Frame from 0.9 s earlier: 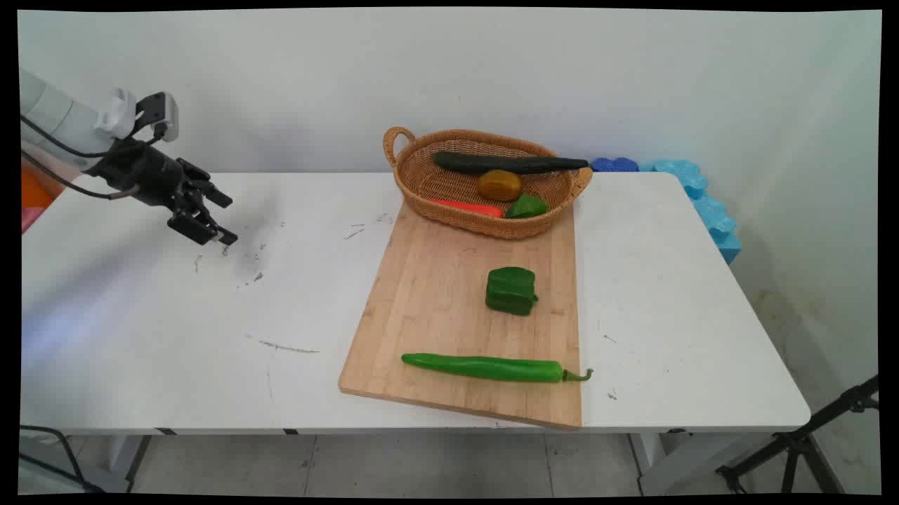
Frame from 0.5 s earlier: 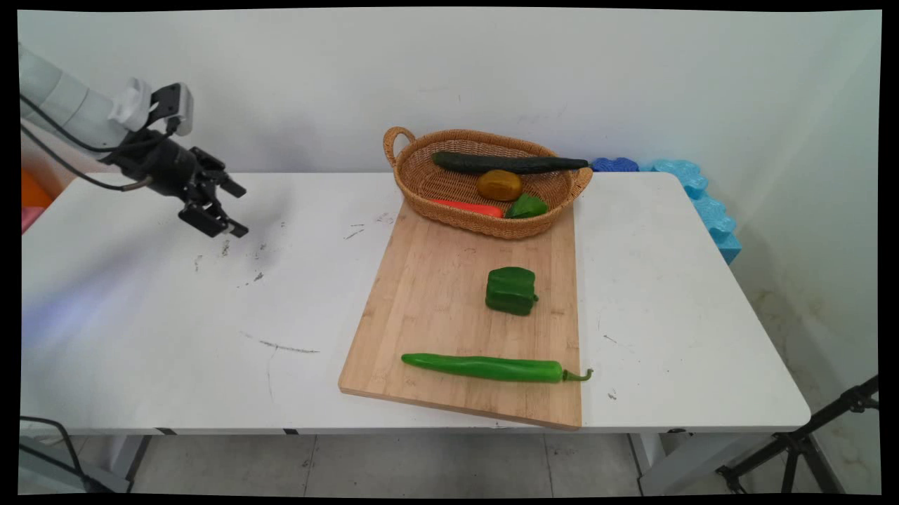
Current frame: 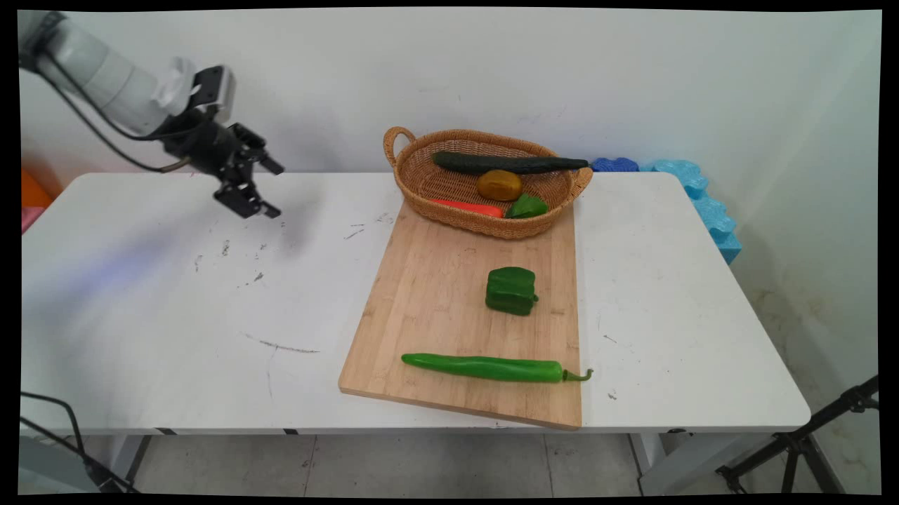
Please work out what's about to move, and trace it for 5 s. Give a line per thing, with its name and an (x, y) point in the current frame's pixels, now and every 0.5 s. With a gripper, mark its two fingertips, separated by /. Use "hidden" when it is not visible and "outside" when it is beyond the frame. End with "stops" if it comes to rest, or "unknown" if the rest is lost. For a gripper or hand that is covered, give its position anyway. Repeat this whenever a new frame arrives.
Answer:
dark green cucumber: (508, 164) (508, 164) (508, 164) (508, 164) (508, 164) (508, 164) (508, 164) (508, 163) (508, 155) (505, 139) (498, 134)
black robot gripper: (277, 213)/(281, 170) (329, 187)/(336, 142) (384, 168)/(392, 123) (421, 162)/(431, 120) (437, 169)/(450, 129) (450, 175)/(463, 136) (457, 173)/(467, 148) (459, 170)/(467, 154) (456, 161)/(464, 145) (450, 147)/(458, 132) (439, 146)/(448, 130)

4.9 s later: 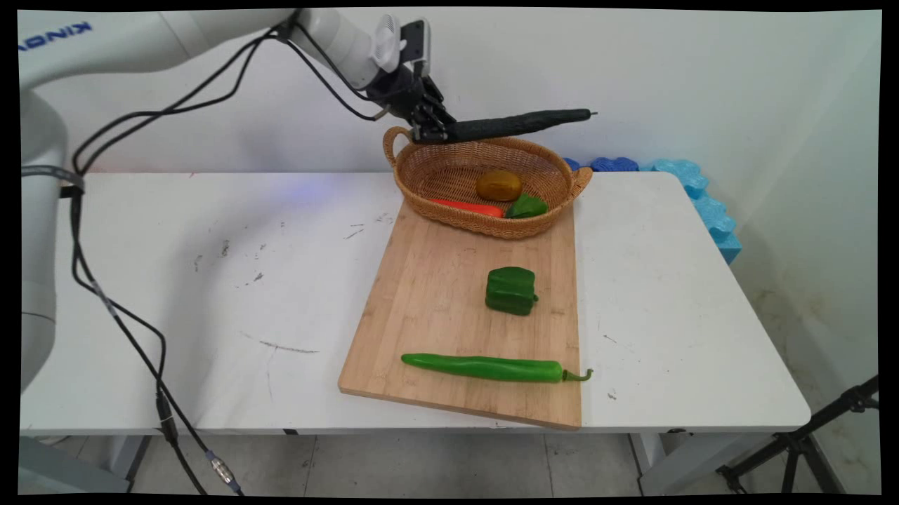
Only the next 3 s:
dark green cucumber: (501, 126) (490, 153) (478, 181) (468, 210) (471, 260) (482, 292) (489, 306)
black robot gripper: (444, 139)/(452, 123) (427, 167)/(435, 150) (409, 194)/(418, 176) (393, 223)/(402, 204) (397, 266)/(407, 247) (410, 294)/(419, 276) (419, 306)/(427, 288)

